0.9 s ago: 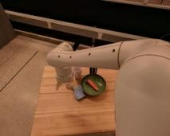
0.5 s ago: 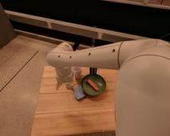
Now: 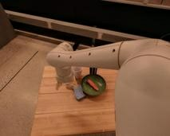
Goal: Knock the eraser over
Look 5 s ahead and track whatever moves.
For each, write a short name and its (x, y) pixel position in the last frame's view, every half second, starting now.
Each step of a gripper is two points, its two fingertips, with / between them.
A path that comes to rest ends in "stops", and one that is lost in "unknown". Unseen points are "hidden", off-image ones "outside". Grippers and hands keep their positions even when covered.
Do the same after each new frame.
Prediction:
robot's right gripper: (59, 89)/(76, 88) (59, 89)/(76, 88) (59, 89)/(76, 88) (64, 86)/(80, 84) (74, 78)/(90, 76) (78, 77)/(94, 74) (83, 77)/(98, 75) (88, 77)/(102, 75) (92, 75)/(104, 71) (96, 72)/(109, 67) (97, 71)/(109, 67)

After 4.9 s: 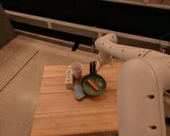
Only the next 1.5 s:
robot's right gripper: (97, 71)/(109, 67) (99, 72)/(111, 68) (95, 72)/(107, 67) (93, 68)/(103, 62)

